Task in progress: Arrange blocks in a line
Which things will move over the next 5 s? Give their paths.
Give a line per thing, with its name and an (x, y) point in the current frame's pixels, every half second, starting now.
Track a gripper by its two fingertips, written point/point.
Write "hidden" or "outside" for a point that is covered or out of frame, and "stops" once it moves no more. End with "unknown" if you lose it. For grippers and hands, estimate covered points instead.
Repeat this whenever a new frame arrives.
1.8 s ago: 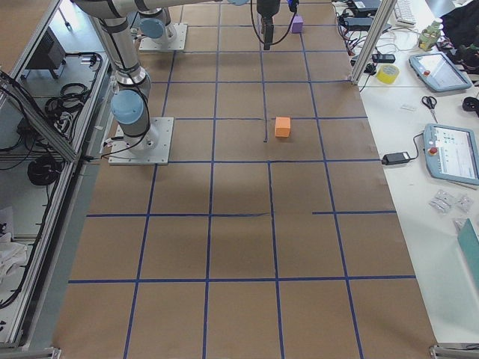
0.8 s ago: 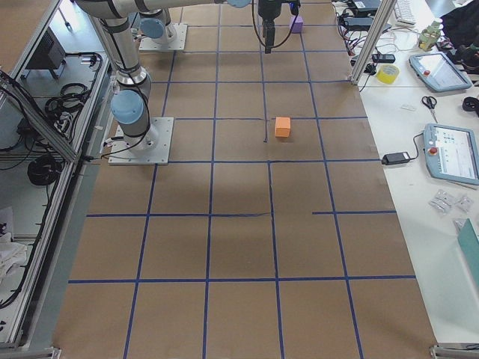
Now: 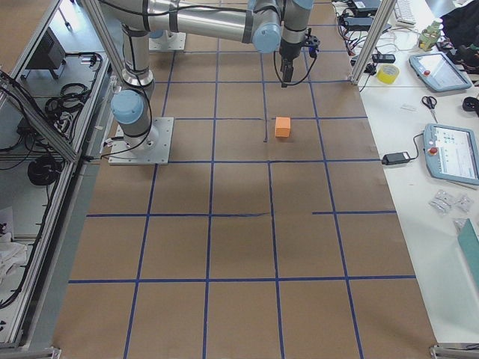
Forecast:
orange block: (282, 127) (282, 127) (282, 127) (282, 127) (283, 127) (288, 121) (293, 101) (290, 79) (284, 73) (279, 71) (277, 73)
robot's right gripper: (283, 72)/(284, 87) (285, 101)/(286, 116) (283, 113)/(283, 127) (282, 117)/(282, 131) (281, 120)/(281, 130) (285, 118)/(285, 127) (293, 93)/(295, 101) (286, 69)/(288, 76) (280, 63)/(281, 69) (277, 66)/(278, 72) (274, 67)/(275, 73)

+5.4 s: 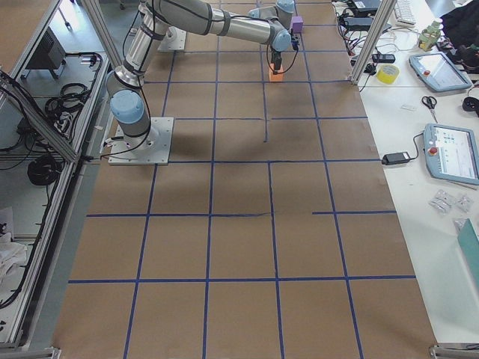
orange block: (276, 73) (276, 73) (276, 73) (276, 73) (276, 73) (276, 73) (276, 73) (277, 71) (277, 69) (278, 65) (279, 47)
robot's left gripper: outside outside outside (273, 1)/(277, 9) (280, 30)/(283, 39) (281, 47)/(285, 57) (281, 59)/(285, 69) (277, 67)/(281, 77) (277, 70)/(280, 77) (280, 59)/(282, 65) (282, 35)/(283, 41)
robot's right gripper: (273, 63)/(275, 74) (276, 52)/(278, 63) (273, 37)/(275, 50) (264, 32)/(264, 46) (268, 34)/(268, 48) stops

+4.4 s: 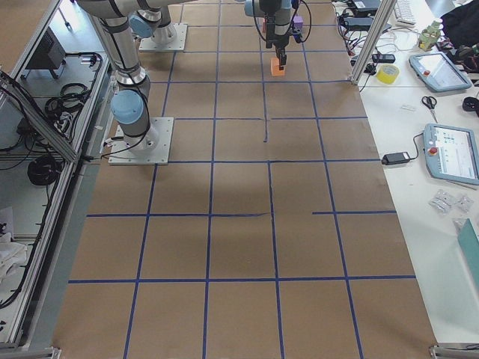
orange block: (278, 67) (279, 50) (280, 32) (281, 15) (281, 13) (281, 11) (281, 10) (285, 11) (286, 15) (285, 19) (284, 20)
robot's left gripper: (279, 62)/(281, 68) (282, 39)/(283, 45) (283, 21)/(282, 26) (284, 13)/(281, 18) (284, 13)/(279, 17) (284, 12)/(278, 15) (285, 11)/(278, 13) (290, 12)/(282, 14) (289, 16)/(281, 17) (289, 21)/(281, 21) (288, 23)/(280, 23)

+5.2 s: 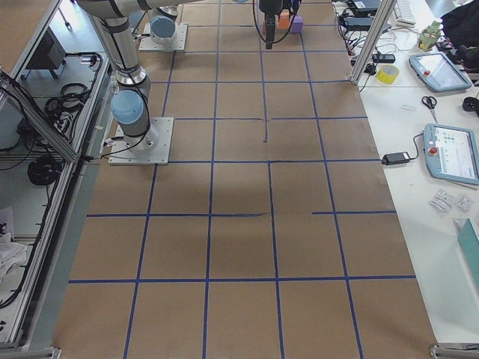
robot's left gripper: (287, 23)/(279, 23) (287, 24)/(279, 24) (286, 25)/(278, 25) (286, 24)/(277, 24) (288, 23)/(275, 24) (291, 18)/(276, 19) (290, 17)/(275, 20) (289, 18)/(275, 24) (282, 15)/(272, 24) (269, 0)/(263, 9) outside

